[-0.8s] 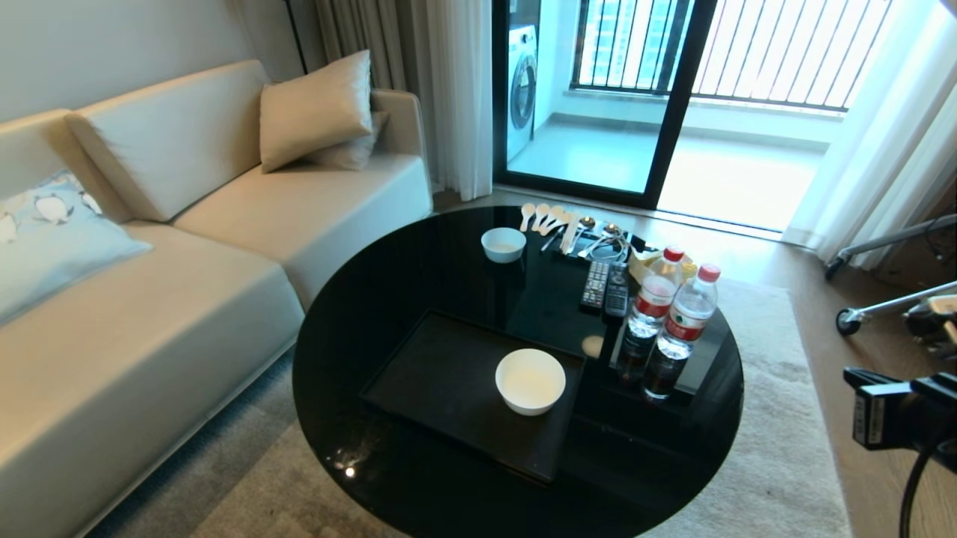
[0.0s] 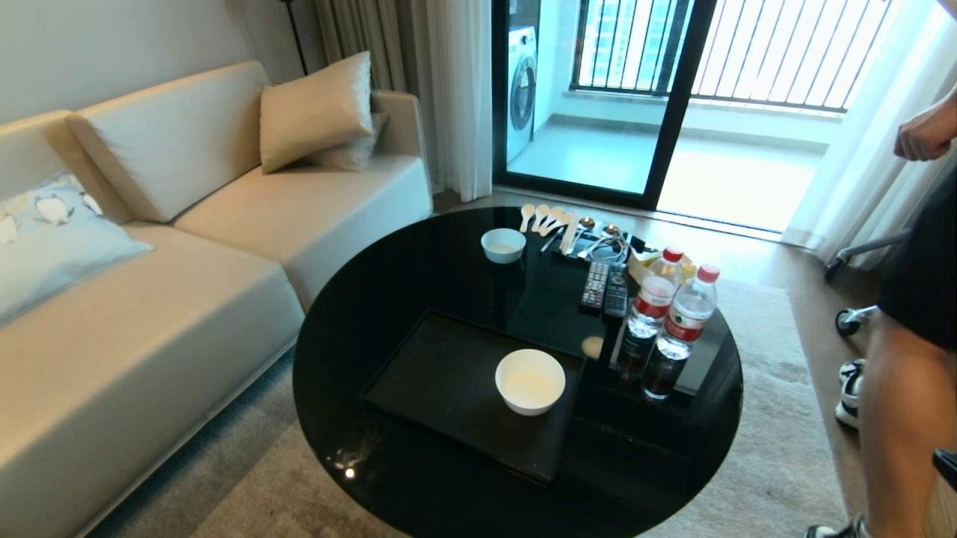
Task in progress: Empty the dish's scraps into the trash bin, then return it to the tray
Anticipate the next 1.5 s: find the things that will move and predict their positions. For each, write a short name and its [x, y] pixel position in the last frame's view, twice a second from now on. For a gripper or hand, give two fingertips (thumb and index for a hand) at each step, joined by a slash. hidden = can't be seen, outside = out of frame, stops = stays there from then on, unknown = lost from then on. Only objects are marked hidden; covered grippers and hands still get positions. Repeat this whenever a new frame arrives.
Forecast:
person's hand: [899, 148]/[909, 152] [840, 123]/[847, 124] outside outside
robot's right gripper: [933, 466]/[935, 466] outside outside outside

